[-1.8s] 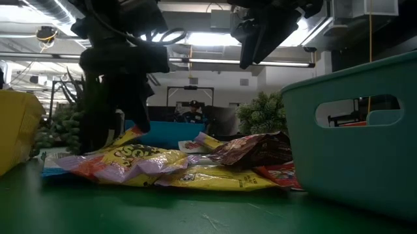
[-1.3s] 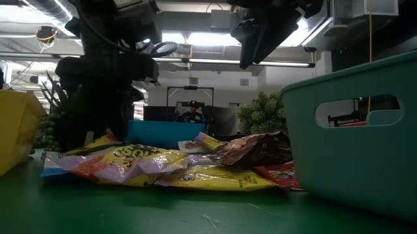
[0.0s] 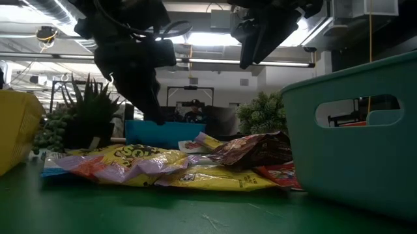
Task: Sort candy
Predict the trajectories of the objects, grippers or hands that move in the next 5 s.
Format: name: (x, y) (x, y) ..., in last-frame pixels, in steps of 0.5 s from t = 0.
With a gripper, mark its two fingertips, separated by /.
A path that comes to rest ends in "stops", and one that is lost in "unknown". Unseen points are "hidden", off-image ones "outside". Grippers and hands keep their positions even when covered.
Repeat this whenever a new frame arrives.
small yellow Sour Patch packet: (90, 153) (89, 151) (89, 149) (89, 148) (91, 152) (94, 155) (97, 152) (103, 149) (126, 140) (141, 133) (143, 133)
robot's left gripper: (163, 123)/(161, 122) (138, 133)/(132, 132) (125, 147)/(118, 147) (125, 156)/(117, 158) (137, 152)/(131, 153) (138, 144)/(133, 146) (133, 155)/(127, 156) (129, 160)/(128, 160) (152, 143)/(152, 143) (160, 136)/(160, 136) (164, 134)/(164, 134)
robot's right gripper: (255, 58)/(243, 64) (255, 58)/(243, 64) (254, 58)/(242, 63) (254, 58)/(242, 63) (254, 58)/(242, 63) (254, 58)/(242, 63) (254, 58)/(242, 63) (254, 58)/(242, 63) (254, 58)/(242, 63) (253, 58)/(241, 63) (239, 66)/(232, 78)

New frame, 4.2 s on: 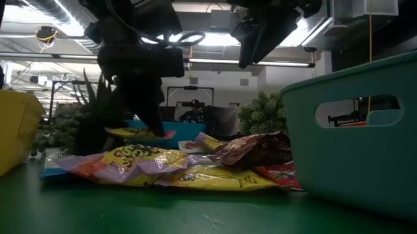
small yellow Sour Patch packet: (139, 134) (142, 133) (145, 132) (154, 128) (158, 127) (157, 129) (156, 131) (160, 130) (175, 116) (166, 88) (158, 66)
robot's left gripper: (161, 135)/(161, 135) (162, 135)/(162, 135) (165, 133)/(165, 133) (178, 126)/(178, 126) (181, 124)/(181, 124) (182, 123)/(182, 123) (181, 124)/(181, 124) (181, 126)/(182, 122) (196, 115)/(197, 110) (183, 82)/(183, 74) (165, 64)/(161, 54)
robot's right gripper: (254, 58)/(242, 63) (245, 50)/(234, 59) (253, 80)/(244, 95) (198, 97)/(203, 111) (180, 110)/(189, 123) (172, 113)/(180, 125) (177, 120)/(178, 121) (180, 120)/(180, 121) (200, 106)/(200, 107) (185, 66)/(185, 66) (179, 47)/(179, 48)

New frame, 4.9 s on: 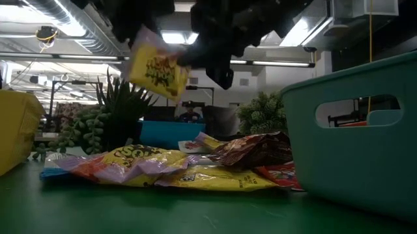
large yellow and purple Sour Patch bag: (123, 165) (123, 165) (123, 165) (123, 165) (123, 165) (122, 166) (122, 167) (121, 168) (90, 107) (59, 45) (25, 16)
robot's left gripper: (172, 65)/(169, 54) (148, 59)/(144, 50) (146, 63)/(145, 57) stops
robot's right gripper: (180, 57)/(180, 57) outside outside outside outside (125, 20)/(126, 55) (153, 100)/(147, 113) (142, 148)/(140, 156) (137, 152)/(137, 152) (86, 37)/(87, 38) outside

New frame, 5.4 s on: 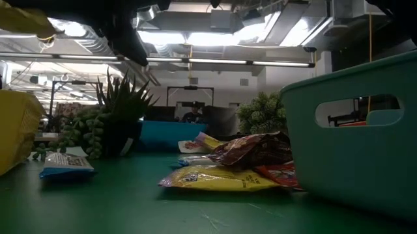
red candy packet: hidden hidden hidden hidden hidden hidden hidden hidden hidden (326, 70) (371, 58)
robot's left gripper: (147, 63)/(145, 58) (147, 63)/(145, 58) (147, 63)/(146, 57) (148, 63)/(146, 58) (150, 64)/(149, 60) (150, 64)/(149, 60) (150, 64)/(150, 60) (150, 64)/(150, 59) (157, 56)/(157, 51) (172, 36)/(173, 28) (191, 23)/(192, 11)
robot's right gripper: outside outside/(40, 14) (218, 37)/(206, 49) (275, 119)/(262, 117) (270, 152)/(259, 145) (271, 146)/(260, 140) (262, 150)/(249, 143) (260, 161)/(251, 155) (258, 139)/(258, 139) (296, 87)/(296, 87) (382, 36)/(382, 36)

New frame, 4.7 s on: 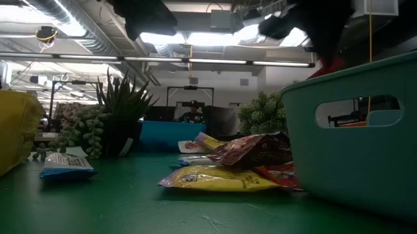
red candy packet: (326, 70) (401, 49) hidden hidden hidden hidden hidden hidden hidden hidden hidden
blue and white candy packet: (198, 162) (198, 162) (198, 162) (198, 162) (198, 162) (198, 162) (198, 162) (197, 157) (209, 129) (268, 65) hidden
robot's left gripper: (176, 31)/(177, 22) (216, 7)/outside (251, 12)/outside (252, 67)/(257, 40) (216, 130)/(221, 121) (204, 161)/(208, 162) (204, 169)/(207, 172) (211, 164)/(214, 165) (231, 143)/(234, 141) (277, 43)/(281, 27) outside
robot's right gripper: (329, 62)/(329, 62) (416, 36)/(416, 36) outside outside/(413, 66) outside/(411, 65) outside/(406, 64) outside/(406, 64) outside/(406, 64) outside/(406, 64) (398, 65)/(359, 67) (373, 67)/(341, 65)

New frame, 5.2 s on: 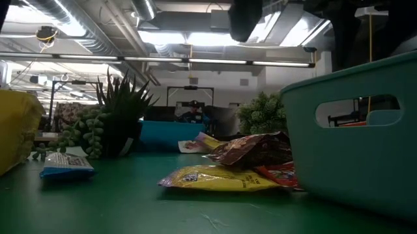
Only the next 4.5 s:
orange bin: (365, 138) (365, 138) (365, 138) (365, 138) (365, 138) (365, 138) (373, 129) (379, 124) stops
robot's left gripper: outside (366, 2)/outside (355, 21)/outside (272, 57)/(275, 32) (239, 45)/(242, 28) (239, 44)/(242, 28) (239, 46)/(243, 31) stops
robot's right gripper: (374, 67)/(341, 64) (374, 67)/(341, 65) (345, 69)/(321, 69) (347, 80)/(328, 83) (308, 107)/(299, 107) (312, 125)/(305, 124) (302, 135)/(296, 132) (298, 156)/(293, 150) (297, 155)/(294, 151) (304, 149)/(301, 147)

